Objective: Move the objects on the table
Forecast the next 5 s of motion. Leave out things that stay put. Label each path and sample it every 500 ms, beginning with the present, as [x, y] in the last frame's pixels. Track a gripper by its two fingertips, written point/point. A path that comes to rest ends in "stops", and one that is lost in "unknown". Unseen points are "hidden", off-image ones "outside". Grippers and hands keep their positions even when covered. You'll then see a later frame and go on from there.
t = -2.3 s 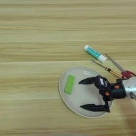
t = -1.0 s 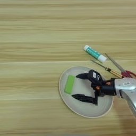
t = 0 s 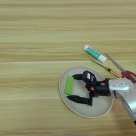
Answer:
green rectangular block: [69, 85] [67, 84] [67, 84] [67, 84] [70, 76] [80, 60] [97, 49] [111, 43] [120, 47] [121, 53] [122, 54]
round beige plate: [86, 92] [84, 91] stops
black robot gripper: [72, 76]/[67, 97] [68, 75]/[63, 94] [68, 75]/[63, 93] [68, 75]/[63, 93] [72, 67]/[65, 84] [84, 53]/[74, 67] [103, 44]/[89, 54] [119, 39]/[103, 45] [128, 45]/[111, 48] [129, 51]/[113, 54] [129, 52]/[112, 55]

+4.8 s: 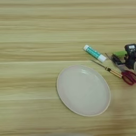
black robot gripper: [129, 52]/[112, 55] [130, 51]/[112, 55] [130, 47]/[111, 50] [123, 41]/[105, 46] [116, 36]/[99, 42] [107, 38]/[92, 47] [104, 44]/[90, 52] [104, 48]/[89, 55] [103, 51]/[90, 58] [102, 52]/[91, 58] [100, 53]/[92, 58]

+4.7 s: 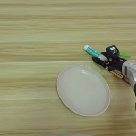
teal and white glue stick: [95, 54] [95, 54] [95, 54] [95, 47] [92, 53] [89, 63] [85, 72] [84, 78] [83, 83] [82, 84] [82, 81]
black robot gripper: [101, 53]/[92, 58] [100, 54]/[93, 58] [100, 54]/[93, 58] [99, 47]/[92, 51] [96, 52]/[90, 58] [92, 61]/[88, 68] [89, 69]/[86, 78] [87, 75]/[85, 84] [86, 79]/[84, 89] [85, 78]/[83, 89] [86, 69]/[83, 84]

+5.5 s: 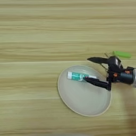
yellow-handled screwdriver: [108, 70] [108, 70] [108, 70] [108, 70] [108, 70] [108, 70] [106, 71] [105, 71] [104, 66] [98, 64] [91, 82]
black robot gripper: [87, 59]/[83, 78] [95, 56]/[89, 73] [103, 54]/[94, 68] [112, 51]/[100, 62] [111, 59]/[102, 69] [110, 67]/[104, 76] [108, 70]/[105, 74] [107, 70]/[105, 73] [105, 65]/[103, 69] [99, 63]/[98, 67] [92, 80]/[91, 85]

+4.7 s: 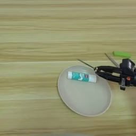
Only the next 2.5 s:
teal and white glue stick: [82, 77] [82, 77] [83, 76] [84, 85] [81, 83] [79, 75]
yellow-handled screwdriver: [95, 69] [88, 90] [84, 97] [84, 96] [83, 95] [83, 95]
black robot gripper: [96, 67]/[95, 72] [89, 88]/[89, 94] [86, 95]/[85, 101] [85, 92]/[85, 99] [84, 86]/[84, 101] [88, 66]/[84, 84]

